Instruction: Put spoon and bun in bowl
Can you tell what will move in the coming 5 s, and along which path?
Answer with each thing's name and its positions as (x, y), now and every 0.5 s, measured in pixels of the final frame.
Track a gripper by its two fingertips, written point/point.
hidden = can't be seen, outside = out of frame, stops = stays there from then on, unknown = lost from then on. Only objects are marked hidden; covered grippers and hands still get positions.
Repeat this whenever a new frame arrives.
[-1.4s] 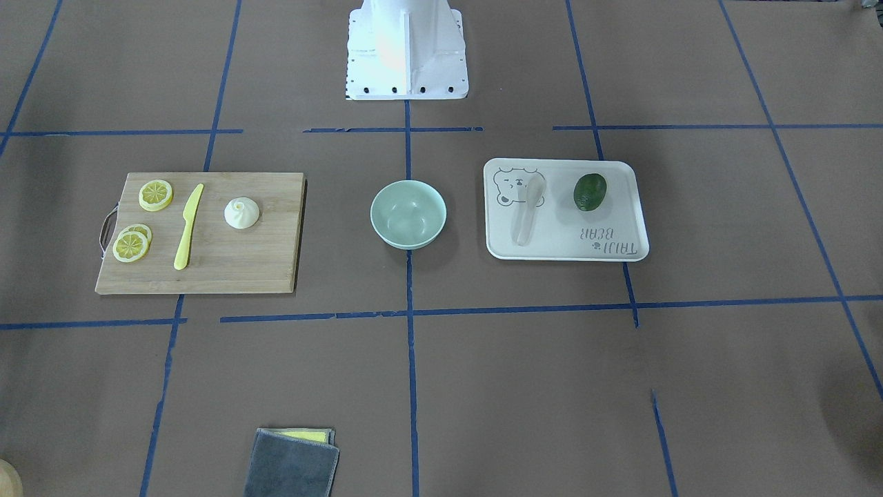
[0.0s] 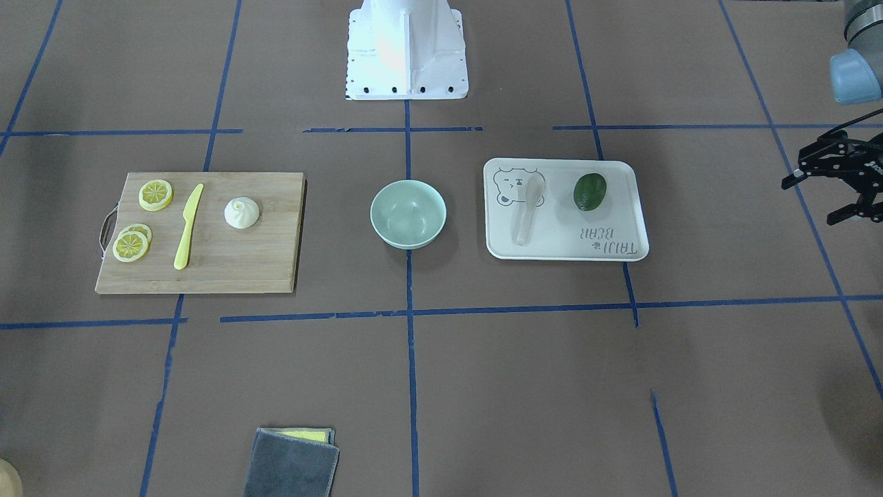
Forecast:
white spoon: (528, 206) (528, 206) (528, 206) (528, 206) (528, 206) (528, 206) (528, 206) (528, 206) (470, 216) (428, 223) (420, 226)
robot's left gripper: (828, 219)/(785, 187) (702, 244)/(657, 216) (597, 249)/(551, 225) (561, 236)/(522, 218) (546, 229)/(511, 213) (538, 225)/(512, 213) (529, 220)/(522, 217) (515, 218)/(508, 215) (453, 214)/(444, 211) (422, 241)/(413, 239) (419, 240)/(408, 237)
robot's right gripper: outside outside outside outside outside outside outside outside (38, 216)/outside (70, 219)/(21, 229) (75, 218)/(27, 228)

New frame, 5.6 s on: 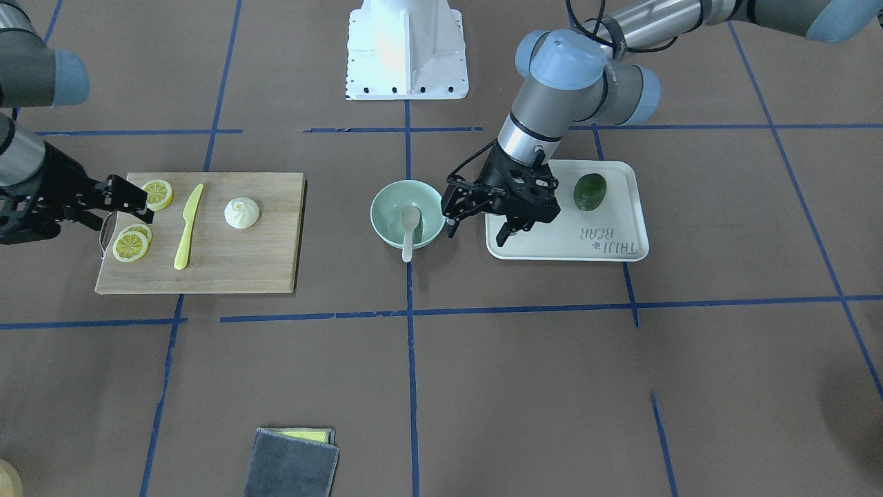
white bun: (241, 213) (241, 213) (241, 213) (243, 213) (244, 214) (286, 208) (348, 205) (409, 202) (422, 207) (426, 213) (429, 217)
robot's left gripper: (494, 244)/(448, 235) (534, 243)/(486, 232) (535, 242)/(487, 231) (537, 242)/(488, 231) (537, 242)/(489, 231) (539, 236)/(489, 224) (575, 213)/(525, 199) (614, 204)/(563, 191) (618, 207)/(568, 194) (687, 225)/(634, 207) (876, 230)/(810, 209)
robot's right gripper: (148, 220)/(99, 227) (240, 216)/(193, 220) (256, 211)/(214, 214) (259, 210)/(219, 213) (252, 212)/(237, 213) (292, 206)/(277, 207) (377, 195)/(362, 195) (427, 200)/(407, 198) (422, 200)/(375, 197) (293, 209)/(242, 206) (105, 212)/(45, 211)

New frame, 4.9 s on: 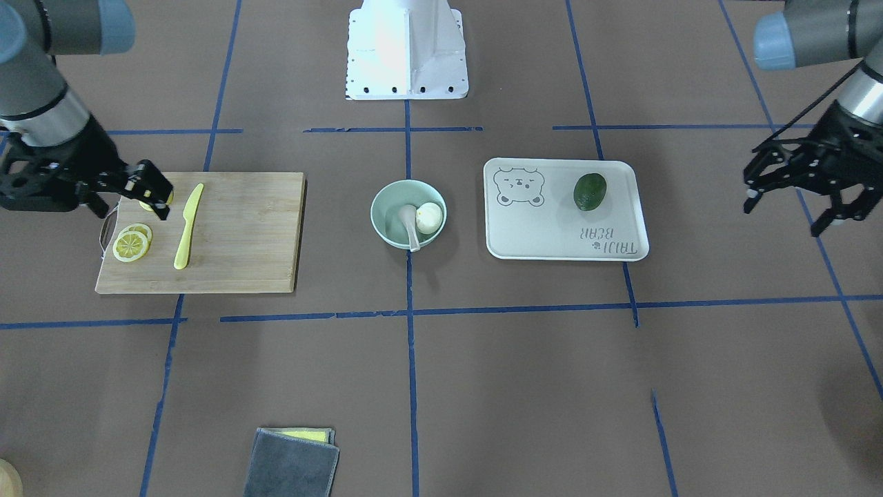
robot's left gripper: (812, 232)/(751, 211) outside outside outside outside outside outside outside outside outside outside
robot's right gripper: (162, 215)/(104, 214) outside outside outside outside outside outside outside stops

